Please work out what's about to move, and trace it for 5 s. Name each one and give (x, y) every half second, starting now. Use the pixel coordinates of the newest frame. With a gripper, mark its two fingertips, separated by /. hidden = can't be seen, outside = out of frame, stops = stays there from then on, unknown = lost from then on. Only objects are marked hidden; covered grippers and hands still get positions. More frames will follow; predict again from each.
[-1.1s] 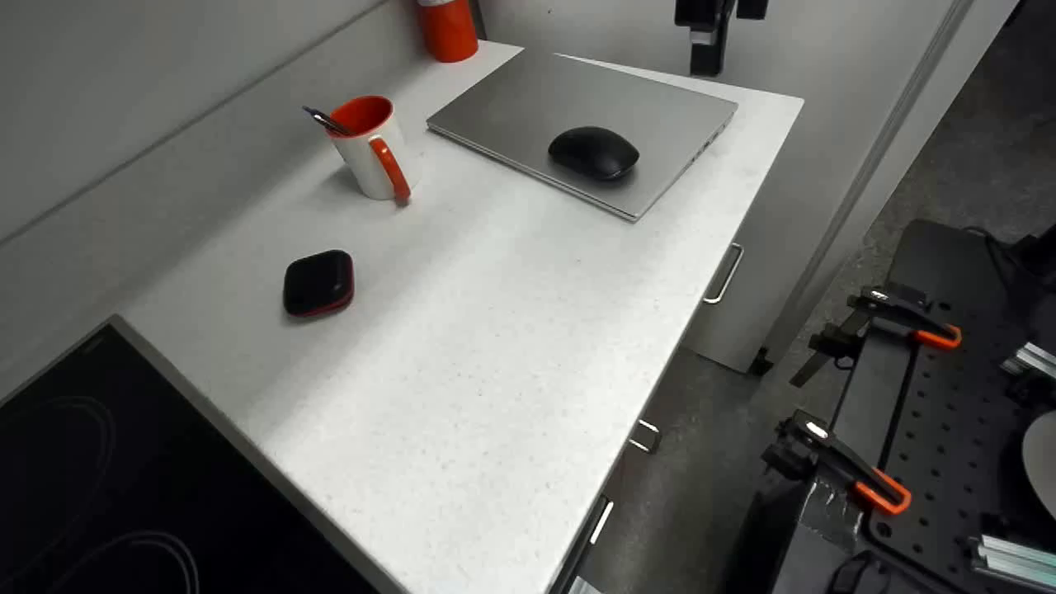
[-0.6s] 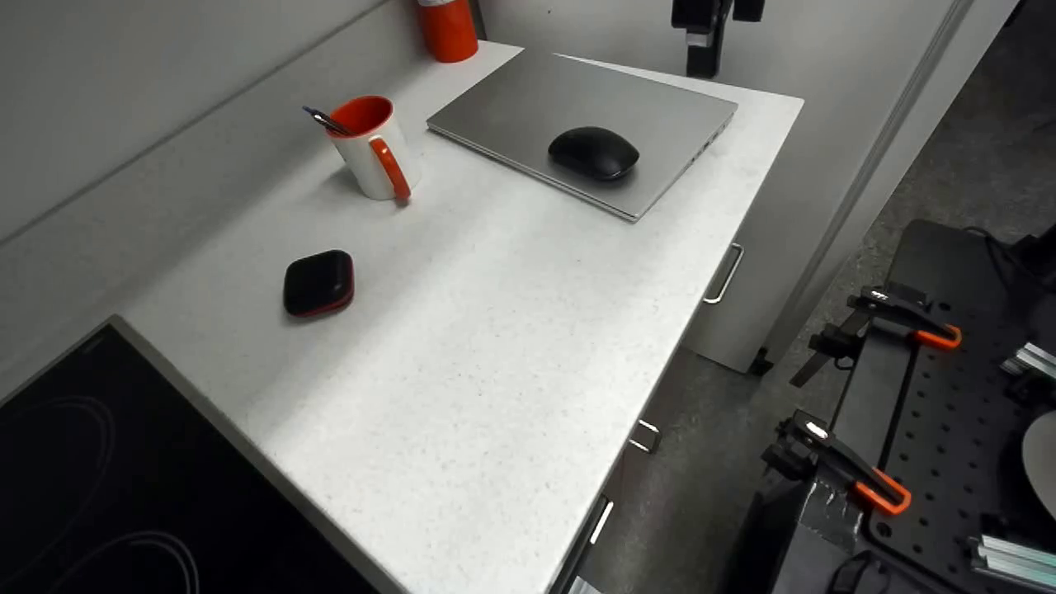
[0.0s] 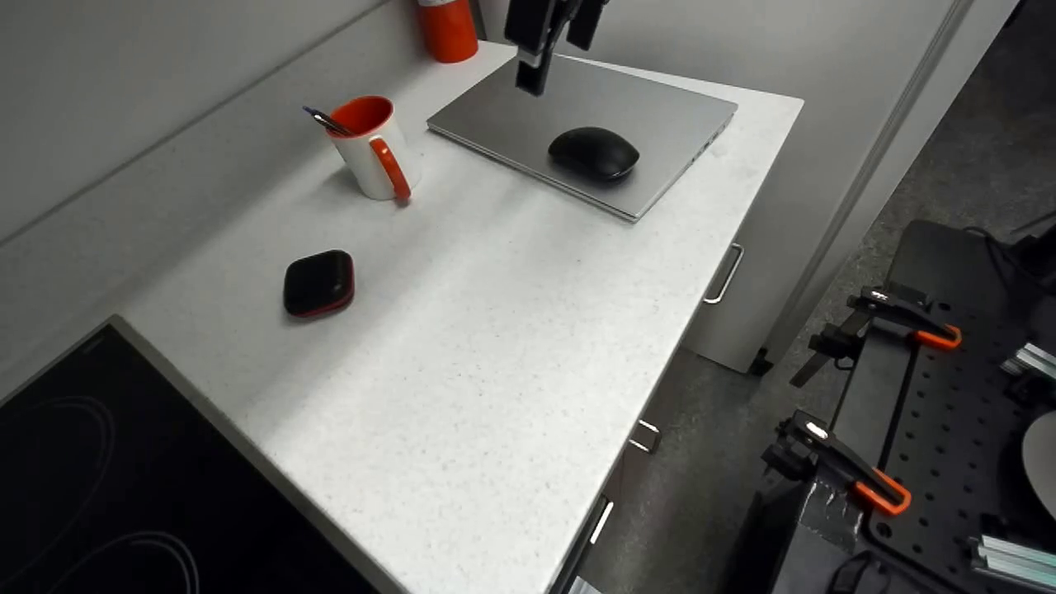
gripper: (577, 45)/(532, 86) (549, 58)/(505, 100) (500, 43)/(452, 87) (405, 42)/(351, 88) (375, 49)/(319, 94) (366, 62)/(311, 108) (347, 79)/(294, 125) (335, 89)/(287, 135) (335, 94)/(290, 137) (328, 104)/(308, 123) (323, 106)/(317, 112)

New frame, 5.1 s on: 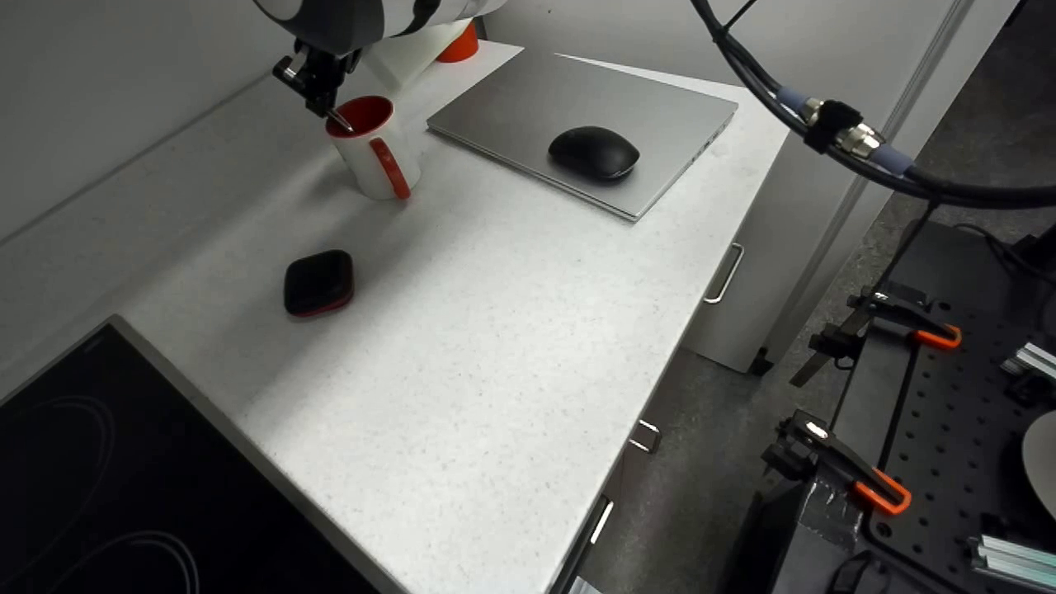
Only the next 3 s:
black pen: (356, 137) (348, 98) (357, 55) (399, 71) (474, 161) (500, 194) (508, 202)
gripper: (323, 106)/(317, 111) (297, 44)/(290, 50) outside outside/(340, 2) (431, 131)/(426, 137) (476, 184)/(471, 190) (471, 184)/(462, 196)

